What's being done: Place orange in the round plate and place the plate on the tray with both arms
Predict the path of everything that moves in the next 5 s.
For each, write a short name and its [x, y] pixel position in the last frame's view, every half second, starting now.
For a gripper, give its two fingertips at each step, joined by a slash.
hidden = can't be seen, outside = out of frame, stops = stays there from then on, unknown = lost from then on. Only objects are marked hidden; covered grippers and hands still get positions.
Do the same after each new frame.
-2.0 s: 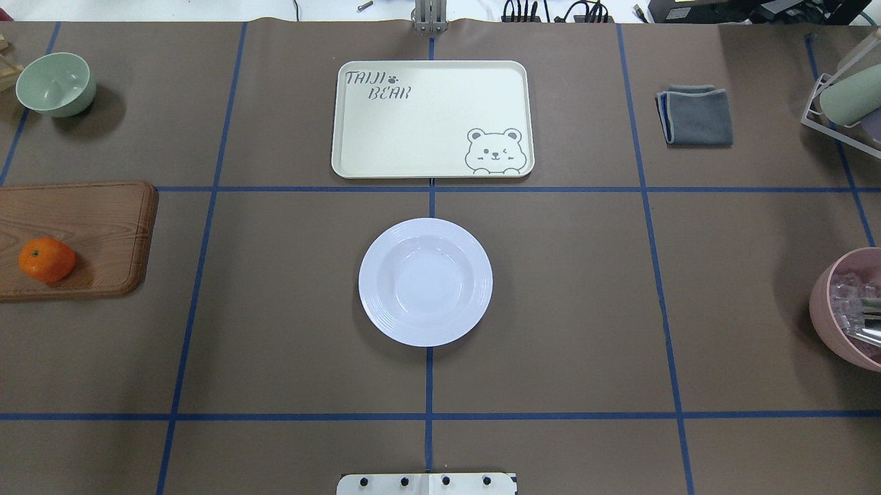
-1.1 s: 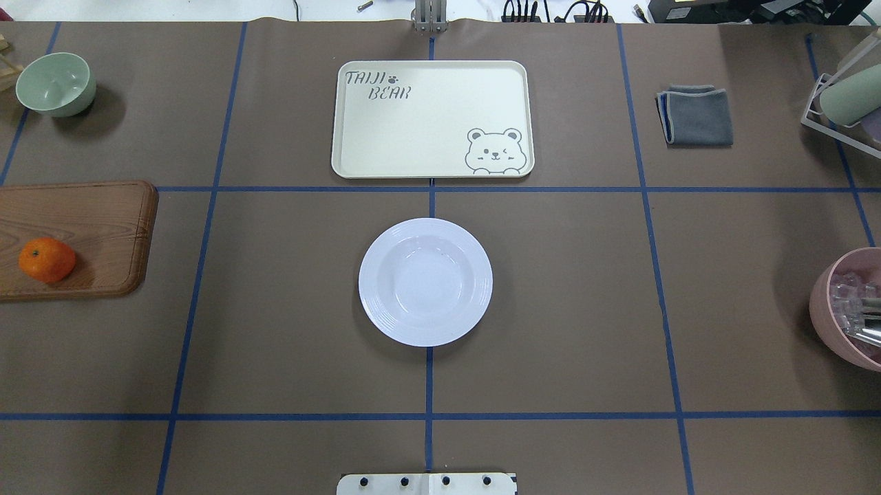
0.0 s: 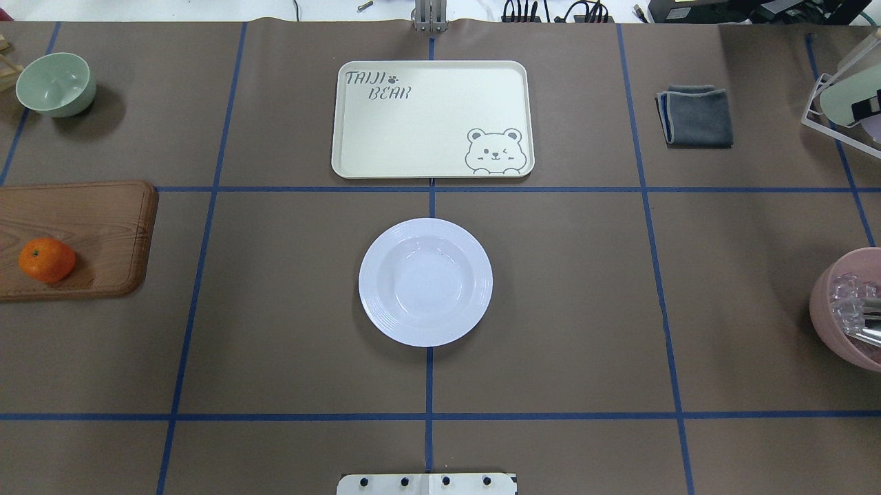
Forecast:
orange: [47, 260] [47, 260] [47, 260] [47, 260] [50, 261] [56, 259] [144, 250] [242, 241] [327, 241] [385, 260] [424, 276]
robot's left gripper: outside outside outside/[41, 236] [25, 249]/[71, 260] [36, 259]/[80, 271] [50, 263]/[82, 273] [88, 242]/[121, 249] [230, 221]/[269, 219] [356, 264]/[396, 256] [400, 275]/[438, 266] [407, 282]/[444, 275]
robot's right gripper: [857, 112]/outside [750, 137]/[806, 140] [696, 169]/[753, 173] [693, 171]/[750, 175] [692, 172]/[749, 175] [692, 172]/[749, 175] [688, 170]/[745, 172] [669, 167]/[725, 172] [658, 169]/[713, 175] stops

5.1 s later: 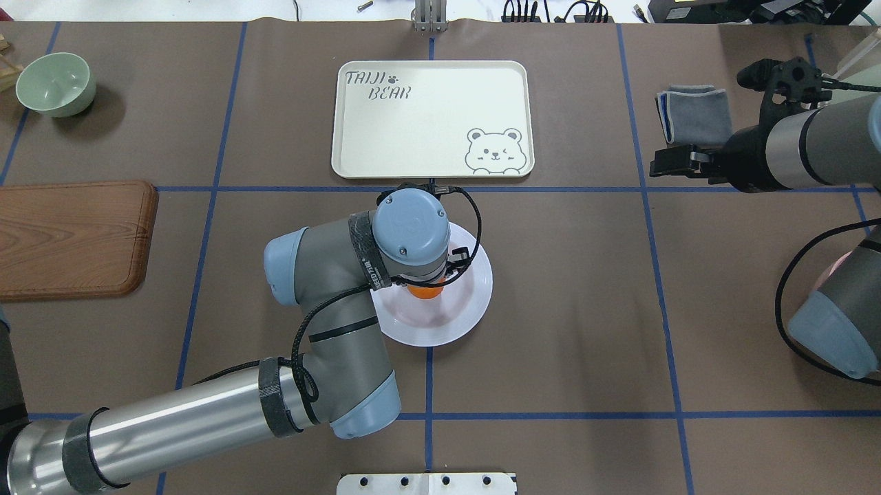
orange: [425, 278] [432, 279] [432, 279] [432, 279] [432, 279] [432, 279] [432, 279] [432, 265] [431, 236] [430, 207] [430, 148]
white round plate: [425, 282] [425, 282] [425, 282] [425, 282] [425, 282] [425, 282] [425, 282] [426, 271] [426, 247] [427, 223] [428, 166]
robot's left gripper: [407, 284]/[445, 276] [389, 255]/[441, 247] [256, 190]/[311, 193] [62, 141]/[119, 158] outside outside outside outside outside outside outside
robot's right gripper: [652, 170]/[706, 176] [638, 167]/[690, 182] [581, 177]/[625, 208] [525, 215]/[563, 251] [504, 245]/[539, 280] [491, 267]/[515, 298] [468, 280]/[486, 306] [461, 286]/[467, 296] [460, 276]/[462, 281] [471, 242]/[472, 244] [476, 182]/[477, 184]

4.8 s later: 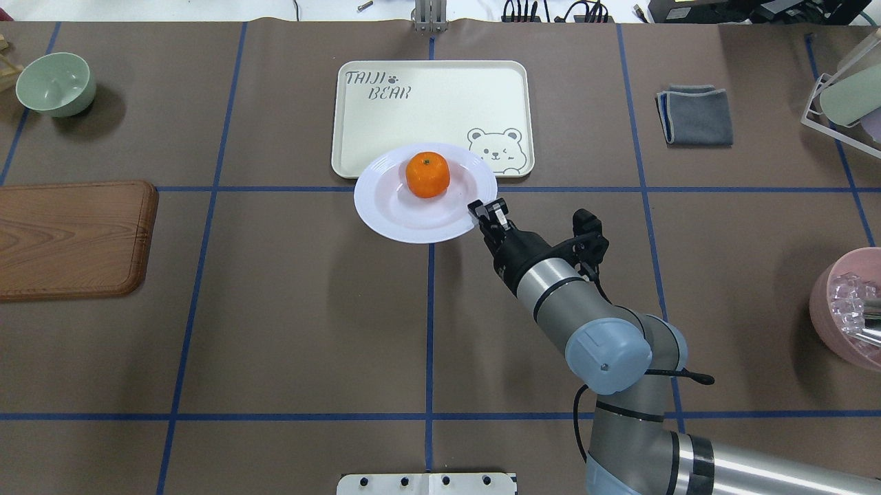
orange: [427, 175] [433, 106] [423, 71] [423, 73] [423, 84] [423, 92] stops
white round plate: [425, 193] [430, 122] [417, 84] [421, 86] [420, 96] [420, 104] stops
robot's right gripper: [474, 207]/[475, 209] [475, 137]/[475, 140] [453, 100]/[454, 103] [458, 99]/[459, 101] [449, 109]/[452, 117] [446, 108]/[478, 141] [524, 91]/[572, 107] [690, 63]/[742, 61] [853, 91]/outside outside outside

